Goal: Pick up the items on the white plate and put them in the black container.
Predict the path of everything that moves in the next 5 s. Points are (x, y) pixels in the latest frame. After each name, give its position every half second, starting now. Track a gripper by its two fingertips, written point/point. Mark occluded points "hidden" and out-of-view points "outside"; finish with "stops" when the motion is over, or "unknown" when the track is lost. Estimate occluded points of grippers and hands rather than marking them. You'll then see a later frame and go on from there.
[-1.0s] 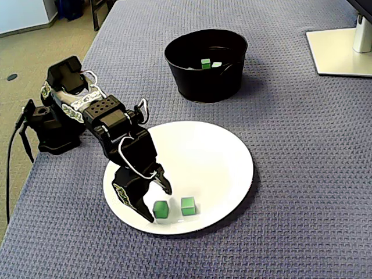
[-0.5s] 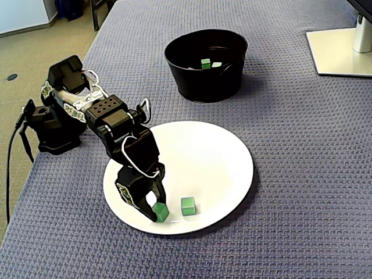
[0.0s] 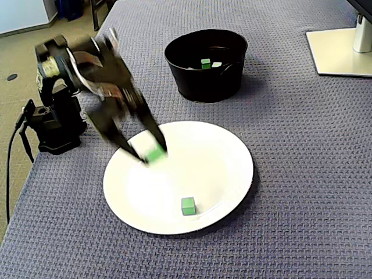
green cube: (155, 155) hidden (197, 35) hidden hidden hidden hidden hidden hidden hidden hidden
green cube: (188, 206) (188, 206) (188, 206) (188, 206) (188, 206) (188, 206) (188, 206) (188, 206) (188, 206) (179, 206) (166, 171)
gripper: (149, 170)/(152, 168) outside (197, 45)/(198, 43) (193, 46)/(204, 26) (159, 53)/(179, 26) (162, 168)/(192, 169) (173, 184)/(202, 185) (173, 202)/(200, 199) (170, 215)/(193, 213) (170, 214)/(174, 214) (162, 195)/(164, 195)

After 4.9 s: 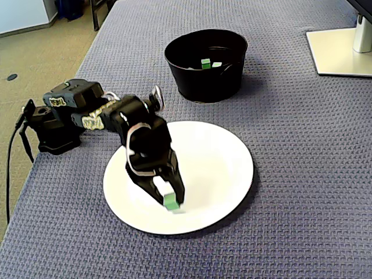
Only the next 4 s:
green cube: (171, 202) (145, 48) hidden (191, 41) hidden hidden hidden hidden hidden
gripper: (165, 206)/(167, 206) (146, 42)/(147, 39) outside (197, 46)/(197, 44) (198, 64)/(197, 54) (155, 35)/(155, 33) (122, 122)/(122, 122) (113, 130)/(113, 130) (113, 130)/(114, 129)

